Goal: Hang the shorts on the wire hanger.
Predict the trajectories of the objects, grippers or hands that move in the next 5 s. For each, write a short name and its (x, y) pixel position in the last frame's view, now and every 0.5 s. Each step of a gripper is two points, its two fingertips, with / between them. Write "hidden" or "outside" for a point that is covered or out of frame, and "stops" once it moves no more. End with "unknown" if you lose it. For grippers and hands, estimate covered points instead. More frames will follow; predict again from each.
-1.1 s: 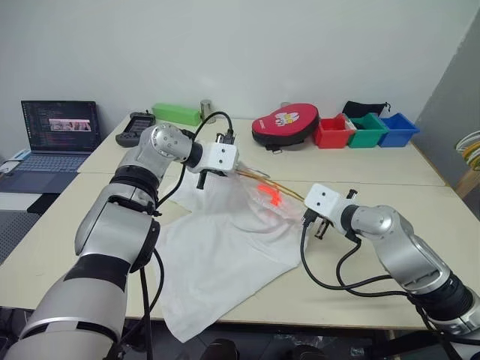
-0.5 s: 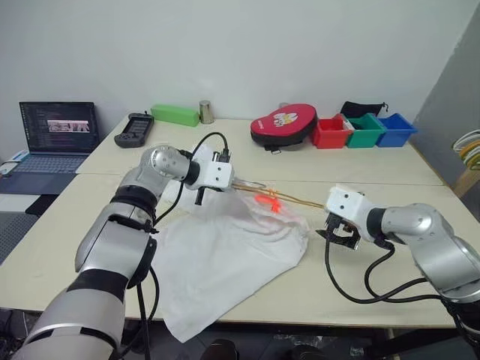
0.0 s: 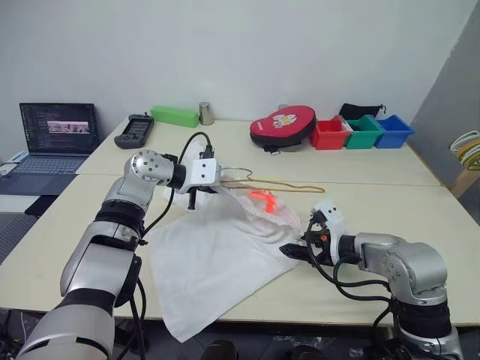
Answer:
white shorts with orange drawstring: (215, 244) (215, 244) (218, 244) (221, 244) (231, 244) (260, 247) (270, 246) (273, 247) (274, 245) (273, 242) (283, 236)
yellow wire hanger: (252, 184) (253, 184) (250, 194) (247, 204) (253, 206) (271, 200) (284, 201) (285, 202) (296, 199) (306, 201) (359, 191)
left gripper: (225, 182)/(224, 186) (226, 182)/(225, 186) (222, 188)/(221, 193) (219, 195)/(217, 199) (224, 197)/(223, 202) (243, 192)/(241, 197) (253, 189)/(251, 194) (251, 190)/(250, 194) (252, 180)/(250, 194) (253, 139)/(248, 175) (269, 155)/(273, 186)
right gripper: (279, 249)/(300, 237) (286, 232)/(291, 231) (292, 230)/(296, 228) (299, 228)/(302, 226) (301, 219)/(303, 216) (296, 208)/(299, 205) (298, 216)/(310, 203) (297, 214)/(308, 203) (302, 209)/(307, 204) (311, 212)/(313, 209) (337, 218)/(341, 214)

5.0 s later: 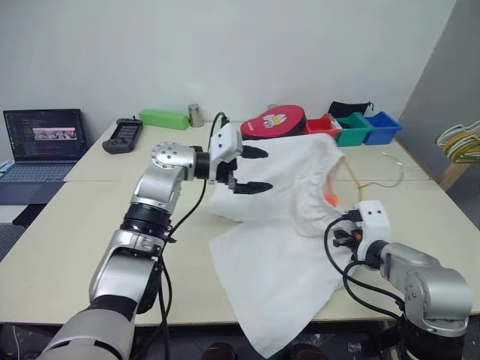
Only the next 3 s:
white shorts with orange drawstring: (283, 236) (394, 214) (428, 222) (441, 221) (446, 220) (446, 223) (443, 226)
left gripper: (269, 155)/(273, 186) (348, 143)/(360, 182) (386, 131)/(402, 173) (396, 127)/(413, 170) stops
right gripper: (337, 218)/(341, 214) (447, 212)/(450, 208) outside outside outside outside outside

